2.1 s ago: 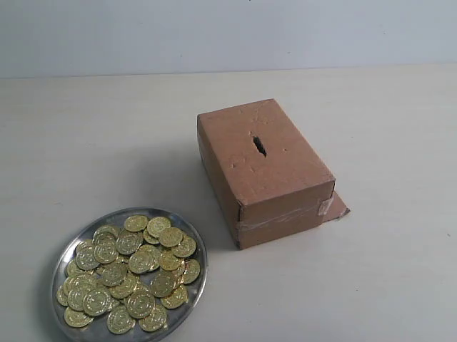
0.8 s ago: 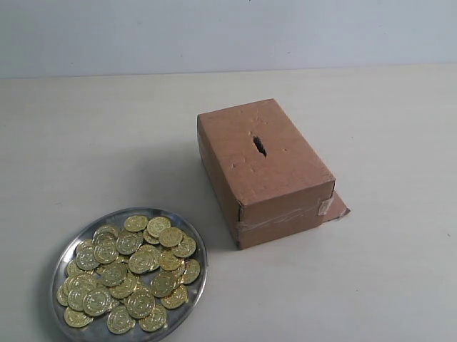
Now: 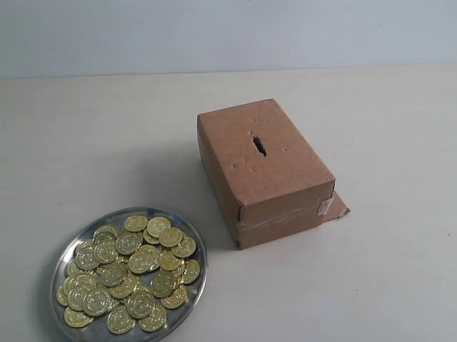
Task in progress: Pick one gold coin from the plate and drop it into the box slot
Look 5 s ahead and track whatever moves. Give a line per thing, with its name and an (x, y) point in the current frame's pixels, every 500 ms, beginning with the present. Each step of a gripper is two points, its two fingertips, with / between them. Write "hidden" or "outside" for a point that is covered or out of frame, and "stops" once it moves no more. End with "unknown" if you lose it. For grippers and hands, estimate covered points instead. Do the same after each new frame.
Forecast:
robot's left gripper: outside (93, 229)/(92, 232) (119, 260)/(78, 282) (122, 244)/(80, 259) (128, 287)/(82, 300) (115, 302)/(69, 316) (117, 303)/(71, 317) (120, 303)/(75, 317) (126, 298)/(81, 312) stops
robot's right gripper: outside (385, 194)/(385, 194) (362, 196)/(363, 196) stops

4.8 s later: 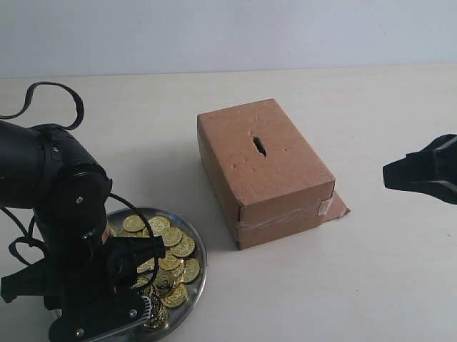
gold coin: hidden hidden hidden hidden hidden (134, 169) (130, 165) (123, 158) (123, 153) (130, 150) (142, 141)
robot's left gripper: (126, 296)/(82, 309) (129, 294)/(85, 308) (134, 292)/(97, 305) (135, 291)/(101, 303) (144, 274)/(112, 291) (147, 177)/(131, 212) (126, 134)/(119, 177) (122, 131)/(116, 174) (127, 129)/(122, 173) (133, 126)/(130, 170) (134, 117)/(133, 162)
robot's right gripper: (361, 195)/(361, 195) (361, 195)/(361, 195) (361, 195)/(361, 195) (360, 195)/(360, 194) (359, 194)/(359, 193) (295, 162)/(295, 162) (117, 192)/(118, 192) (78, 191)/(123, 193) (74, 199)/(119, 198) (65, 190)/(111, 190) (76, 188)/(99, 188)

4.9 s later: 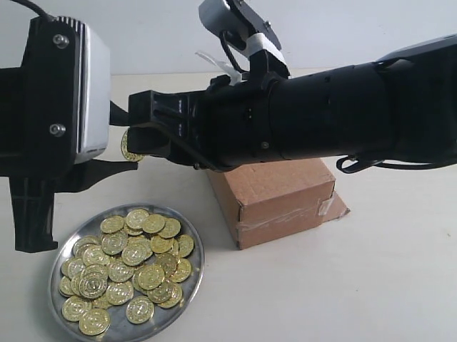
gold coin: (134, 145) (172, 125) (208, 110) (231, 117) (255, 123) (264, 133) (261, 144) hidden hidden hidden hidden
robot's left gripper: (135, 118)/(133, 163) (135, 116)/(134, 161) (89, 98)/(96, 176) (53, 134)/(62, 204) (53, 134)/(62, 204) (53, 134)/(62, 204) (53, 134)/(62, 204) (53, 138)/(61, 199) (45, 75)/(45, 75) (28, 173)/(29, 173) (31, 206)/(31, 206)
robot's right gripper: (76, 190)/(102, 190) (83, 188)/(84, 188) (165, 135)/(166, 135) (216, 103)/(216, 103) (252, 140)/(253, 140) (222, 149)/(222, 149) (224, 159)/(224, 159) (212, 160)/(238, 152) outside outside outside

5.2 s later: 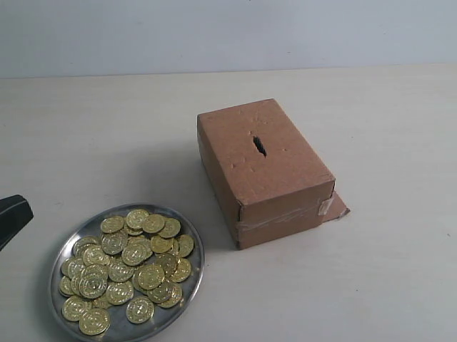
robot's left gripper: (31, 206)/(31, 206) (31, 206)/(31, 206) outside outside outside outside stops
robot's right gripper: outside (456, 213)/(456, 212) (455, 213)/(455, 213) (455, 214)/(455, 214) (455, 214)/(455, 214) (455, 214)/(455, 214) (455, 214)/(455, 214) (455, 214)/(455, 214) (452, 222)/(452, 222) outside outside

